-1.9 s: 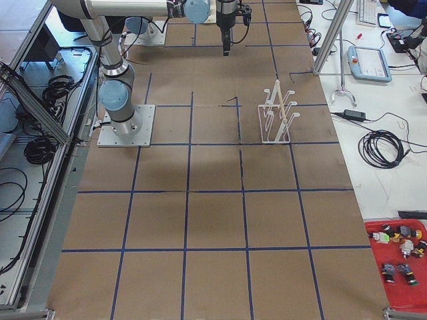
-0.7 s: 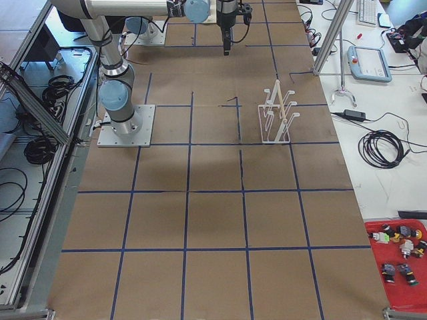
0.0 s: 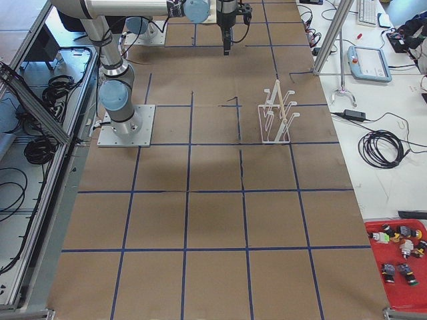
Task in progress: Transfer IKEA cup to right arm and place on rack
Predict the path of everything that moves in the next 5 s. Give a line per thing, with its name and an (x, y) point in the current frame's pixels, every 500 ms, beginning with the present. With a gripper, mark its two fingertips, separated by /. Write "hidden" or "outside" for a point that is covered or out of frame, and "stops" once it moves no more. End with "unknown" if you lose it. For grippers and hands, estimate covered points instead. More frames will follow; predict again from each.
robot's left gripper: outside outside outside outside outside/(228, 1) (228, 2)/(229, 9) (227, 7)/(228, 14) (226, 10)/(226, 17) (226, 13)/(226, 16) (227, 13)/(227, 13) (226, 3)/(226, 3)
robot's right gripper: (225, 41)/(226, 54) (225, 41)/(226, 55) (225, 41)/(226, 55) (244, 36)/(244, 50) (266, 24)/(263, 42) (271, 19)/(263, 39) (269, 21)/(260, 41) (266, 12)/(258, 33) (262, 6)/(255, 27) (255, 11)/(248, 30) (249, 8)/(242, 27)

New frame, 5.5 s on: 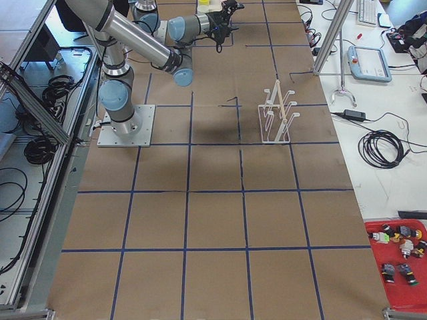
robot's left gripper: outside outside outside outside outside (245, 13)/(244, 13) (236, 14)/(235, 14) stops
robot's right gripper: (244, 8)/(239, 26) (244, 8)/(238, 26) (245, 12)/(239, 30) (243, 14)/(237, 31) (242, 14)/(235, 31) (239, 17)/(231, 33) (239, 21)/(229, 36) (243, 18)/(233, 34) (241, 18)/(230, 33) (242, 17)/(231, 32) (244, 14)/(232, 29)

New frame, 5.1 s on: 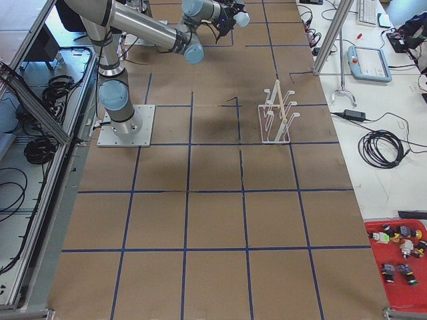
light blue cup: (241, 17) (241, 18) (241, 18) (242, 18) (242, 18) (245, 19) (248, 19) (255, 24) (272, 37) (286, 51) (294, 64)
robot's left gripper: (233, 15)/(233, 15) (233, 15)/(233, 15) (233, 15)/(233, 15) (233, 15)/(233, 15) (235, 14)/(233, 14) (238, 13)/(230, 14) (240, 9)/(227, 11) (246, 0)/(235, 2) outside outside outside
robot's right gripper: (245, 13)/(233, 28) (248, 12)/(237, 26) (249, 13)/(237, 26) (248, 13)/(238, 25) (248, 14)/(239, 24) (248, 14)/(239, 24) (249, 13)/(241, 23) (262, 17)/(254, 29) (279, 31)/(273, 45) (292, 47)/(288, 61) (300, 59)/(299, 72)

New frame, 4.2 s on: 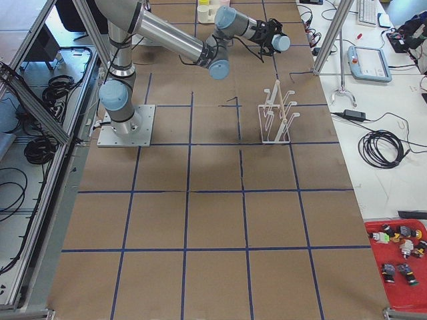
light blue cup: (280, 43) (292, 58) (294, 68) (295, 77) (296, 85) (294, 90) (292, 95) (290, 99) stops
robot's left gripper: outside outside outside outside outside outside outside outside outside/(200, 3) (203, 4)/(203, 10) (205, 8)/(205, 14)
robot's right gripper: (285, 37)/(280, 52) (296, 52)/(294, 66) (302, 63)/(303, 75) (303, 71)/(304, 82) (300, 79)/(301, 90) (295, 78)/(297, 93) (297, 72)/(299, 87) (294, 52)/(297, 68) (278, 29)/(278, 49) (267, 18)/(264, 40) (262, 19)/(256, 39)

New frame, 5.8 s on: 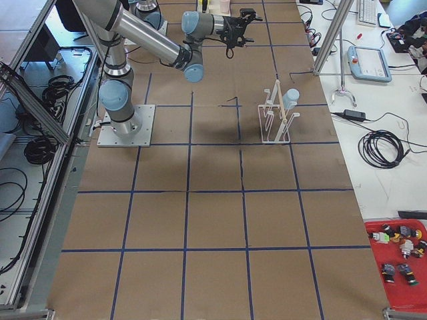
cream white cup: (204, 13) (206, 8) (208, 4) hidden hidden hidden (263, 0) (258, 3) (250, 8) (245, 10) (240, 12)
robot's left gripper: (204, 11)/(204, 16) (205, 13)/(205, 14) (210, 3)/(210, 3) outside outside outside outside outside (242, 8)/(241, 8) (235, 8)/(235, 8) (232, 10)/(232, 10)
robot's right gripper: (262, 21)/(254, 40) (263, 23)/(255, 41) (262, 24)/(254, 42) (262, 23)/(254, 41) (262, 24)/(254, 42) (262, 24)/(254, 42) (261, 24)/(253, 42) (251, 16)/(242, 33) (242, 18)/(232, 32) (241, 18)/(231, 32) (244, 13)/(234, 28)

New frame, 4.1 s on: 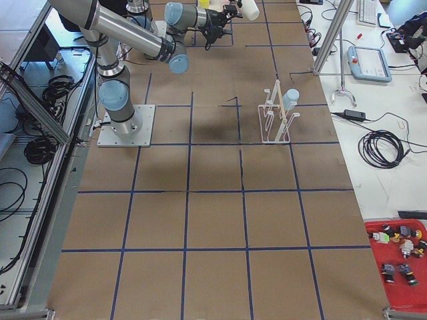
cream white cup: (249, 9) (244, 11) (240, 12) (240, 14) (240, 15) (241, 14) (241, 14) (241, 14) (241, 14) (241, 14) (246, 16)
robot's left gripper: (240, 9)/(240, 9) (235, 8)/(234, 8) (232, 10)/(232, 10) (232, 10)/(231, 10) (232, 10)/(232, 10) (232, 9)/(231, 10) (232, 9)/(231, 9) (232, 9)/(231, 9) (232, 9)/(231, 9) (235, 8)/(230, 8) (240, 3)/(227, 5)
robot's right gripper: (242, 18)/(232, 32) (242, 17)/(231, 31) (244, 12)/(234, 28) (246, 9)/(237, 25) (248, 9)/(239, 25) (248, 9)/(239, 24) (249, 8)/(239, 23) (249, 8)/(240, 22) stops

